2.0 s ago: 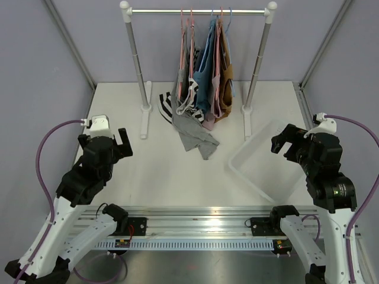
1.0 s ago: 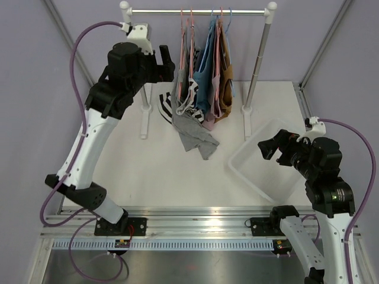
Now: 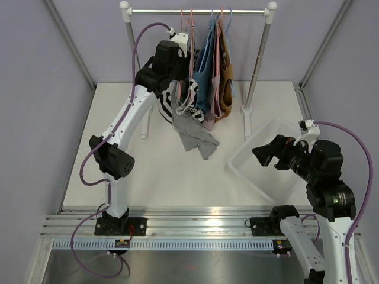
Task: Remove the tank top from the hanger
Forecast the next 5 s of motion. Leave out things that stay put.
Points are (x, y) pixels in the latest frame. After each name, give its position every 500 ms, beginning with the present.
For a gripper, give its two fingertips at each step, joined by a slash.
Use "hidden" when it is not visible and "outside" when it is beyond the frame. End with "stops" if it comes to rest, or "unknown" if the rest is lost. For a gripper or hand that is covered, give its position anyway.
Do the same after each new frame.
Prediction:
grey tank top: (190, 112) (190, 112) (189, 111) (184, 108) (172, 116) (159, 142) (157, 161) (159, 157) (167, 148) (168, 155) (180, 163)
pink hanger: (182, 56) (182, 56) (179, 54) (165, 45) (140, 73) (126, 125) (136, 163) (135, 163) (134, 156) (137, 122) (133, 66)
robot's left gripper: (176, 68)/(186, 70) (176, 56)/(184, 57) (178, 59)/(179, 59) (164, 47)/(165, 47) (139, 73)/(139, 73) (128, 132)/(128, 132) (137, 169)/(137, 169) (136, 170)/(136, 170) (133, 169)/(133, 169) (137, 142)/(137, 142) (142, 91)/(142, 91)
robot's right gripper: (254, 149)/(272, 150) (251, 151)/(269, 152) (250, 151)/(267, 152) (250, 151)/(268, 151) (245, 140)/(261, 138) (205, 146)/(212, 139) (155, 152)/(168, 143) (164, 136)/(164, 136) (181, 117)/(181, 117) (184, 130)/(184, 130) (201, 160)/(201, 160)

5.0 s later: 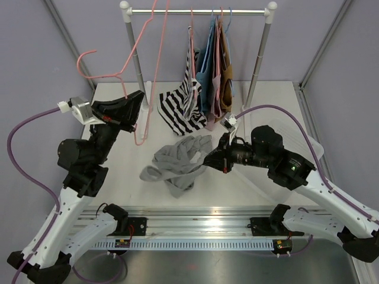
grey tank top: (179, 163) (192, 170) (192, 172) (193, 173) (193, 173) (193, 173) (193, 173) (201, 168) (230, 128) (272, 153) (272, 163)
pink hanger: (133, 65) (120, 84) (134, 67) (148, 51) (157, 45) (156, 52) stops
robot's left gripper: (142, 91)/(142, 91) (127, 103)/(127, 103) (145, 101)/(145, 101) (149, 60)/(150, 60) (158, 53)/(158, 53) (145, 65)/(167, 63) (118, 90)/(142, 87) (123, 131)/(145, 133) (122, 136)/(145, 139) (119, 125)/(142, 130) (147, 91)/(170, 95)
robot's right gripper: (202, 160)/(202, 160) (205, 165)/(205, 165) (193, 163)/(209, 154) (196, 164)/(212, 155) (193, 169)/(208, 160) (184, 168)/(201, 161) (182, 177)/(193, 170) (191, 162)/(191, 162) (244, 103)/(245, 103) (281, 128)/(281, 128) (267, 135)/(291, 140)

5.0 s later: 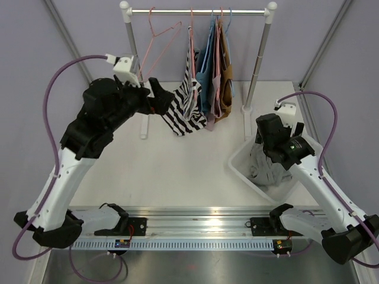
black-and-white striped tank top: (184, 102) (184, 102) (184, 102) (183, 102) (183, 101) (180, 97) (174, 94) (165, 110) (157, 128) (150, 157) (151, 169)
blue tank top: (204, 74) (204, 74) (204, 74) (204, 74) (202, 75) (199, 77) (194, 86) (196, 88) (198, 89) (196, 92) (195, 94)
pink hanger: (193, 56) (193, 56) (193, 56) (191, 56) (187, 55) (180, 51) (168, 52) (156, 72) (145, 95) (138, 135) (143, 156)
light blue hanger: (207, 53) (207, 53) (207, 53) (207, 53) (205, 53) (204, 53) (199, 53) (202, 54) stops
robot's left gripper: (150, 90)/(173, 94) (174, 66)/(199, 69) (183, 58)/(196, 59) (186, 54)/(190, 55) (187, 57)/(187, 57) (181, 52)/(182, 52) (168, 52)/(169, 52) (162, 67)/(162, 68) (143, 101)/(143, 101) (128, 143)/(129, 143) (140, 163)/(141, 164)
robot's right gripper: (267, 135)/(291, 140) (254, 137)/(276, 137) (240, 149)/(259, 146) (240, 150)/(258, 146) (240, 150)/(258, 146) (239, 150)/(257, 146) (239, 149)/(257, 145) (238, 151)/(255, 145) (237, 148)/(254, 142) (225, 145)/(236, 134) (202, 136)/(209, 131)

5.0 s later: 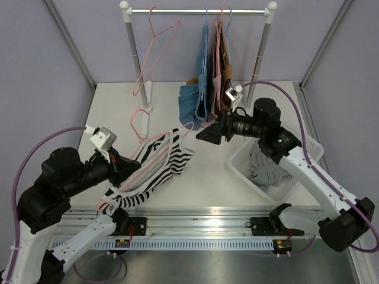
black-and-white striped tank top: (152, 169) (154, 170) (162, 165) (164, 164) (163, 166) (166, 173) (170, 178) stops
pink hanger: (144, 157) (144, 159) (148, 155) (154, 150) (174, 111) (174, 82) (162, 96) (163, 66) (166, 48) (165, 52) (166, 51)
robot's left gripper: (141, 164)/(141, 164) (147, 163)/(147, 163) (145, 161)/(145, 161) (150, 160)/(150, 160) (170, 133)/(170, 133) (163, 96)/(163, 97) (158, 103)/(158, 103) (161, 62)/(161, 61) (168, 55)/(168, 55) (155, 59)/(174, 58) (116, 75)/(142, 73)
robot's right gripper: (196, 136)/(204, 131) (176, 135)/(180, 133) (195, 128)/(195, 128) (204, 126)/(204, 126) (196, 138)/(196, 138) (199, 150)/(199, 150) (187, 160)/(201, 153) (193, 162)/(206, 155) (195, 169)/(209, 162) (177, 175)/(193, 167) (171, 182)/(177, 178)

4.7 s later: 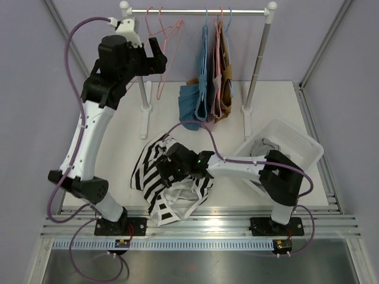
black-and-white striped tank top: (171, 179) (173, 177) (194, 148) (261, 146) (277, 161) (277, 159) (270, 152) stops
pink hanger: (152, 50) (152, 49) (153, 49) (153, 50) (153, 51) (154, 51) (155, 52) (158, 52) stops
robot's left gripper: (141, 60)/(165, 58) (107, 107)/(131, 103) (107, 139)/(131, 136) (107, 140)/(131, 138) (105, 140)/(129, 137) (101, 141)/(125, 137) (101, 141)/(126, 137) (102, 142)/(126, 137) (99, 142)/(123, 137) (103, 142)/(126, 137) (113, 142)/(136, 139)
robot's right gripper: (164, 183)/(180, 172) (178, 178)/(178, 178) (197, 134)/(197, 134) (279, 106)/(279, 106) (274, 151)/(274, 151) (269, 126)/(269, 126) (274, 134)/(274, 134) (277, 150)/(277, 150) (282, 127)/(301, 138) (264, 120)/(283, 125) (254, 131)/(275, 135)

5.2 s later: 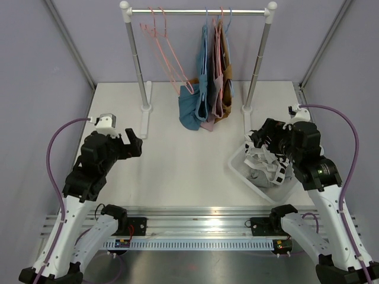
blue tank top: (195, 95) (195, 95) (195, 95) (195, 95) (195, 94) (194, 91) (190, 91) (181, 108) (168, 141) (163, 159) (163, 160)
light blue hanger: (205, 54) (205, 54) (205, 54) (205, 54) (204, 54) (197, 52) (188, 54) (176, 77) (159, 114) (158, 138) (155, 142)
robot's left gripper: (119, 141)/(141, 140) (143, 114)/(165, 116) (172, 81)/(195, 83) (192, 60)/(211, 62) (203, 60)/(204, 60) (198, 59)/(199, 59) (188, 51)/(188, 51) (176, 80)/(177, 80) (154, 122)/(154, 122) (154, 150)/(154, 150) (151, 154)/(151, 154)
robot's right gripper: (253, 135)/(274, 139) (246, 139)/(264, 142) (245, 151)/(261, 151) (246, 164)/(261, 162) (245, 168)/(258, 165) (243, 169)/(256, 166) (243, 167)/(257, 163) (240, 152)/(255, 149) (208, 137)/(216, 133) (167, 131)/(179, 125) (180, 126)/(180, 126)

